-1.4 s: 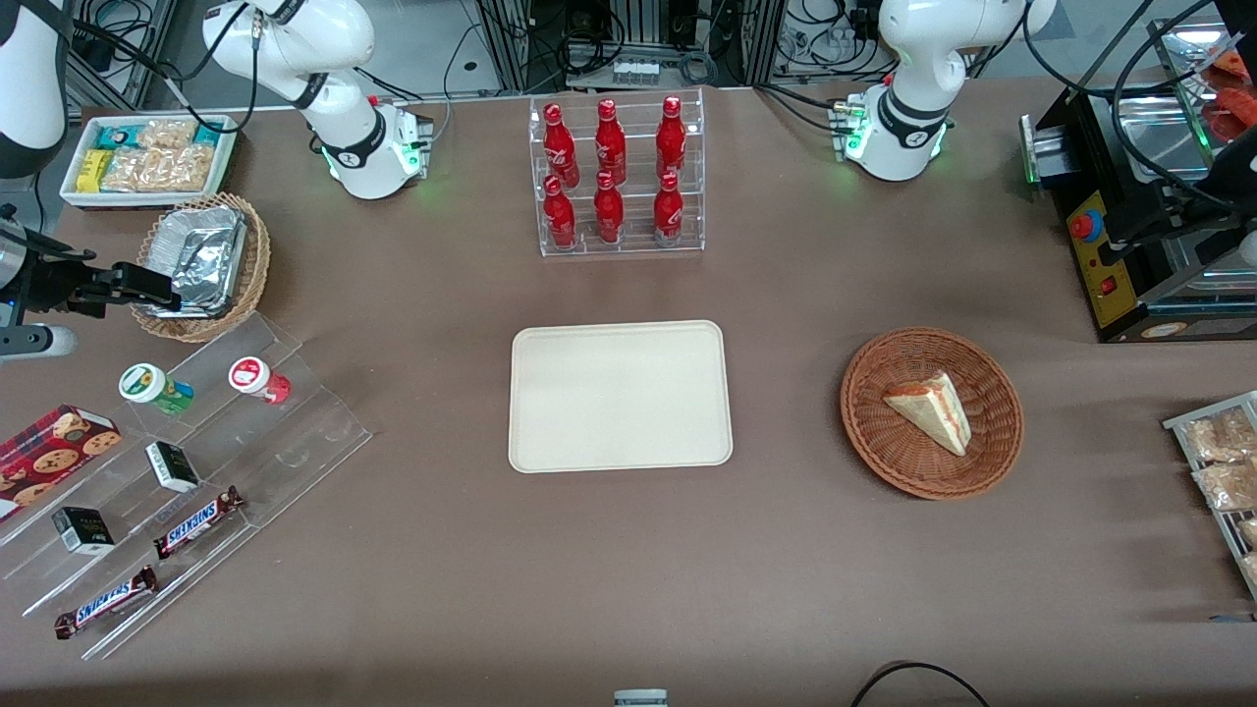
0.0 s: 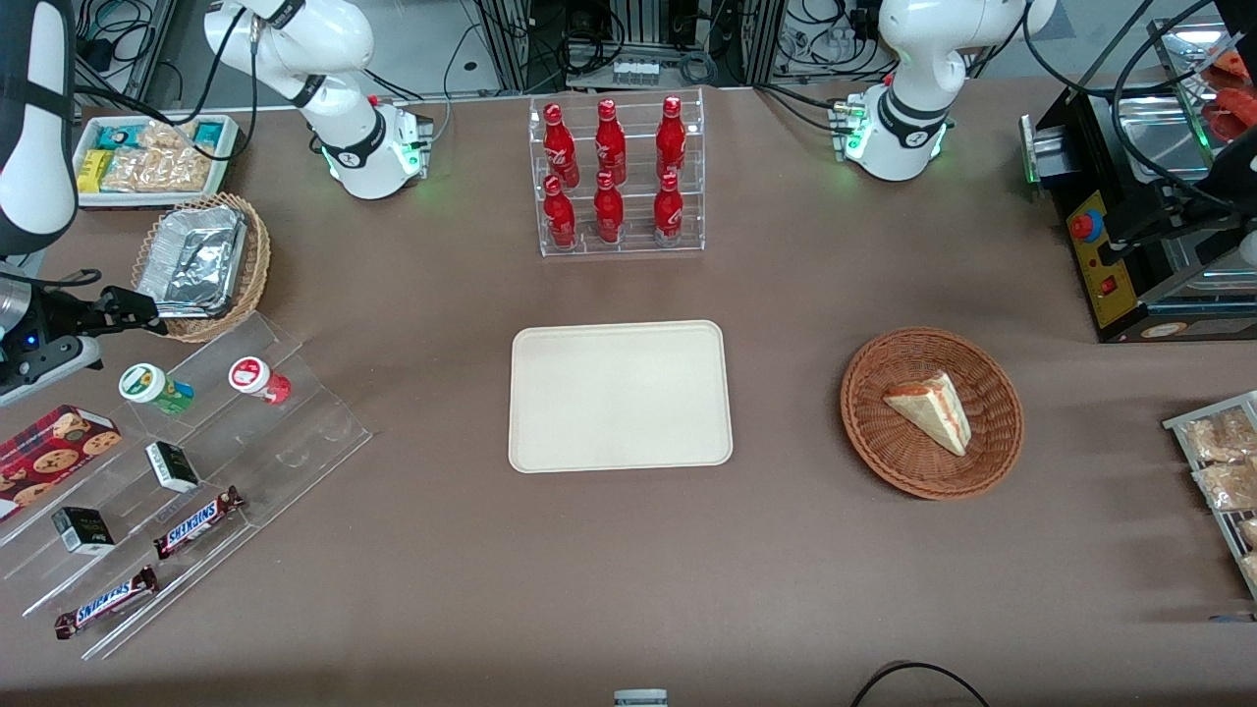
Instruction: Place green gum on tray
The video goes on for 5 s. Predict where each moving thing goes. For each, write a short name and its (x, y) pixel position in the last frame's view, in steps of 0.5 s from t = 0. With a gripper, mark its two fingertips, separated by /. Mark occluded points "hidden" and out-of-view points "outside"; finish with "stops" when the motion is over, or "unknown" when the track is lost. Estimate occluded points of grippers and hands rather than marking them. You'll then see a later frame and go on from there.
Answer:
green gum tub with white lid: (155, 387) (155, 387) (155, 387) (157, 387) (185, 395) (323, 398) (452, 395) (546, 386) (590, 382) (611, 381) (612, 385)
gripper: (102, 363)/(161, 331) (103, 394)/(152, 349) (116, 408)/(163, 364) (141, 401)/(168, 373) (163, 409)/(194, 382) (308, 405)/(341, 385) (436, 398)/(470, 385) (535, 389)/(569, 383) (584, 385)/(616, 384) (599, 383)/(630, 382) (595, 388)/(638, 386)

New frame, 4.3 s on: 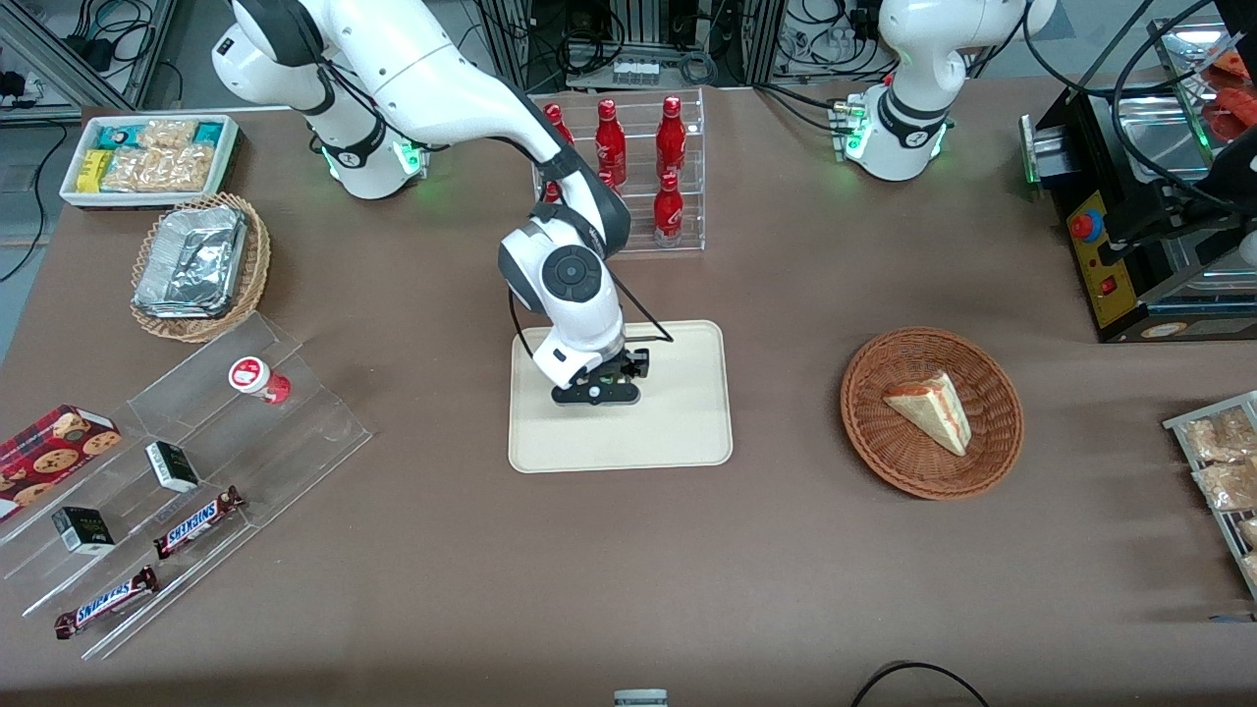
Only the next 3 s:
gripper: (596, 383)/(628, 382) (600, 387)/(633, 386) (591, 388)/(643, 385) (575, 372)/(628, 365) (525, 330)/(584, 320) (441, 330)/(502, 308) (316, 342)/(380, 326)

